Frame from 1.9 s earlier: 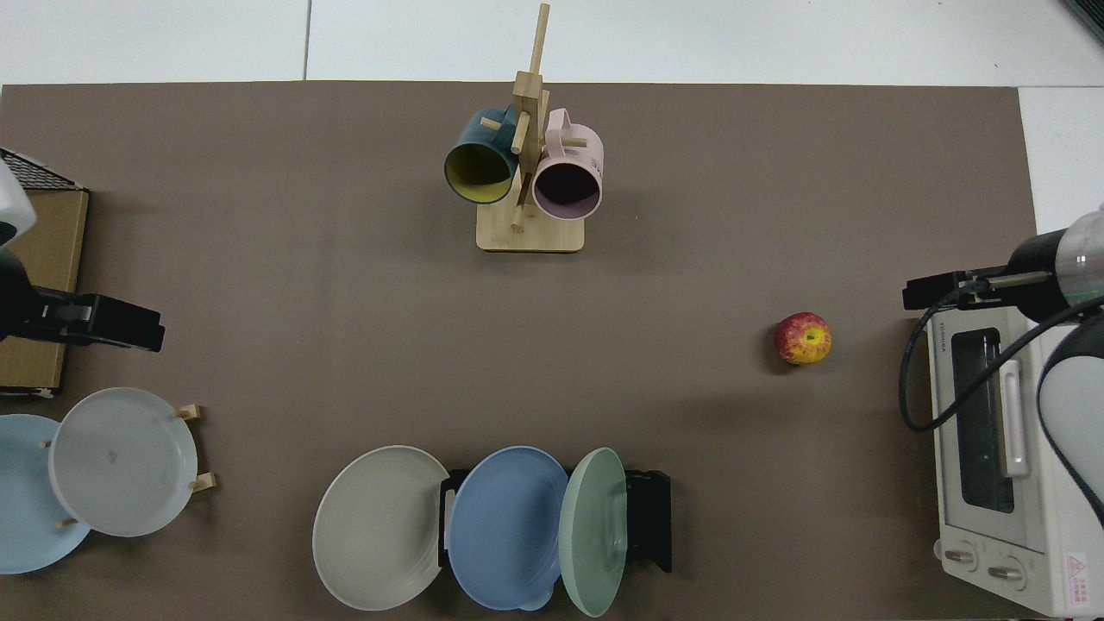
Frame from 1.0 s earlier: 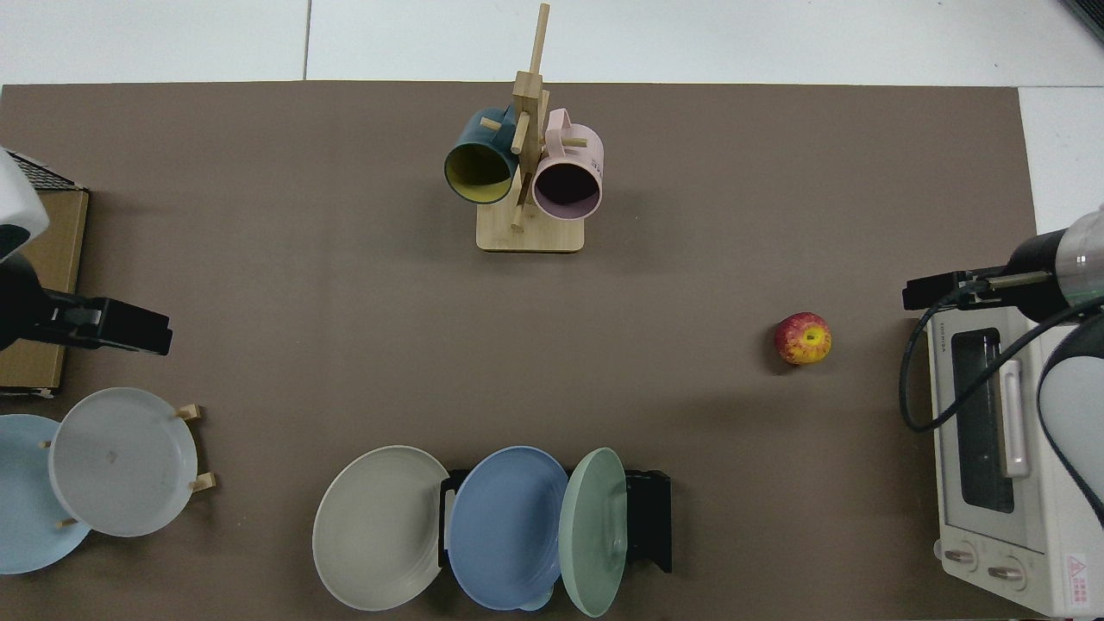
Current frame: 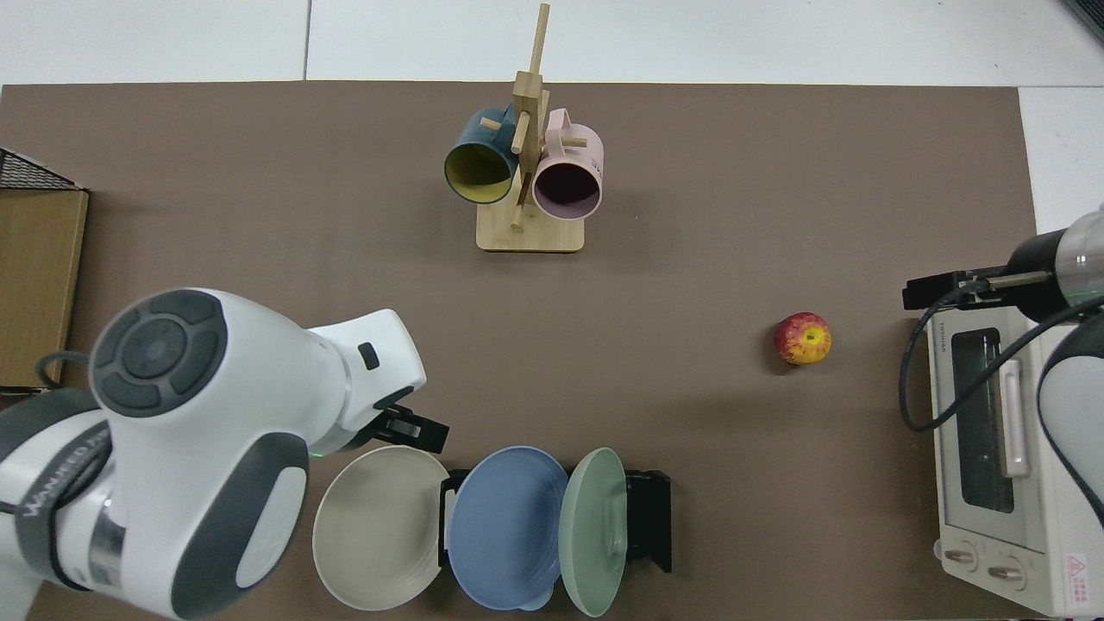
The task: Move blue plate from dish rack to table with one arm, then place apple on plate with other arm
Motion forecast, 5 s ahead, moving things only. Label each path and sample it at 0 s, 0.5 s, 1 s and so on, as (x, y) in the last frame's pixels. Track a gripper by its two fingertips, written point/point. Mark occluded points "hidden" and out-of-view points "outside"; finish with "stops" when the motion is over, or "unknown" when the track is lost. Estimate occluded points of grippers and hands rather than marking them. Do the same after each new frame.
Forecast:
blue plate: (511, 528) (511, 528) (511, 528) (501, 518) (478, 450) (476, 350) (509, 346) (529, 351) (537, 353) stops
red apple: (802, 338) (802, 338) (802, 338) (802, 338) (802, 338) (802, 338) (802, 338) (802, 338) (802, 338) (802, 338) (795, 305)
robot's left gripper: (432, 438)/(359, 414) (499, 503)/(432, 486) (504, 515)/(463, 512) (462, 502)/(451, 502) (394, 394)/(384, 393) (437, 339)/(430, 340) (493, 348)/(486, 349) (494, 328)/(459, 327) (436, 309)/(369, 302) (306, 343)/(215, 330) (247, 371)/(141, 356)
robot's right gripper: (984, 300)/(902, 305) (984, 300)/(902, 305) (984, 300)/(902, 305) (994, 302)/(912, 305) (951, 287)/(875, 290) (866, 311)/(800, 319) (857, 325)/(794, 331) (841, 338)/(781, 344) (824, 343)/(767, 351) (815, 345)/(773, 351) (805, 312)/(760, 318)

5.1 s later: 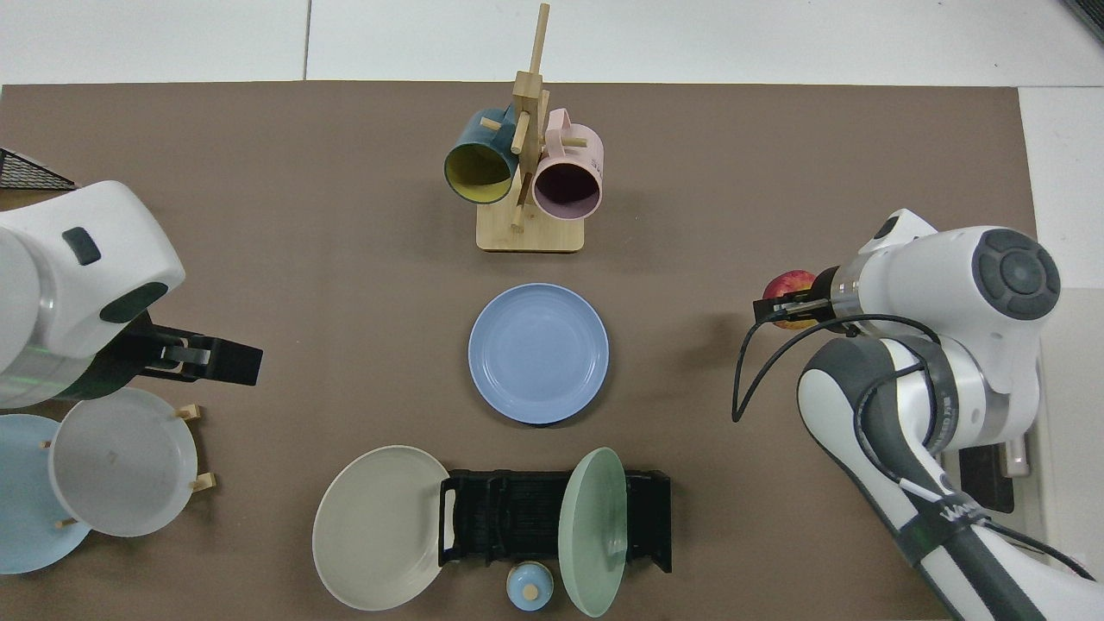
red apple: (794, 298) (693, 313) (589, 348) (538, 345) (542, 353) (536, 359) (539, 362) (560, 379) (567, 383) stops
robot's left gripper: (245, 368)/(139, 353) (239, 335)/(133, 323) (231, 344)/(124, 332) stops
robot's right gripper: (800, 308)/(753, 314) (699, 331)/(649, 331) (603, 361)/(555, 365) (554, 355)/(508, 360) (555, 363)/(510, 368) (551, 367)/(507, 373) (570, 350)/(509, 356) (685, 316)/(616, 321) (806, 280)/(732, 292) (959, 317)/(869, 326) (1059, 344)/(963, 343)

